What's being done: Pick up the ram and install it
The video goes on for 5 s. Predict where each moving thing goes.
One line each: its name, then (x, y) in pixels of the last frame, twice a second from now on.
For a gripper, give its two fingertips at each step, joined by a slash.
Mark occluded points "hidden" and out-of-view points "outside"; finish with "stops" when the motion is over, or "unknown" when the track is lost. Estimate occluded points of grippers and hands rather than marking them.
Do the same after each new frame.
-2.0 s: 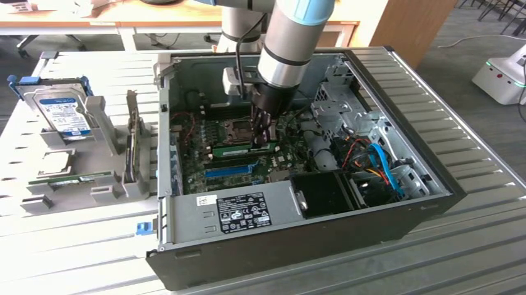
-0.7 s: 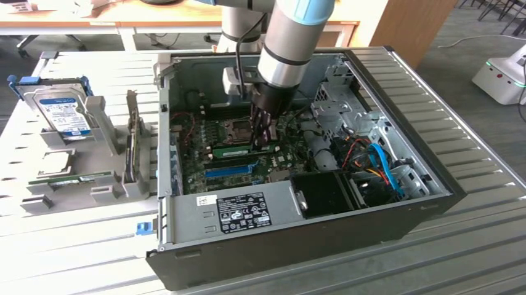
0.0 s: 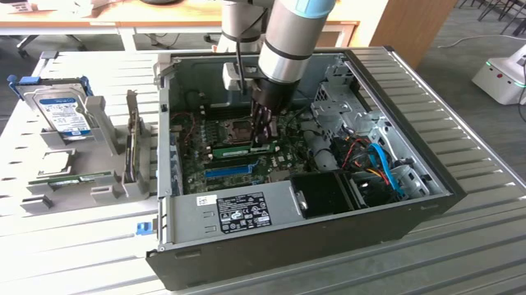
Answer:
black robot gripper: (257, 148)/(252, 140) (259, 143)/(253, 133) (260, 136)/(253, 128) (262, 128)/(253, 125) (263, 121)/(253, 122) (265, 116)/(254, 118) (267, 111)/(255, 115) (268, 107)/(256, 112) stops

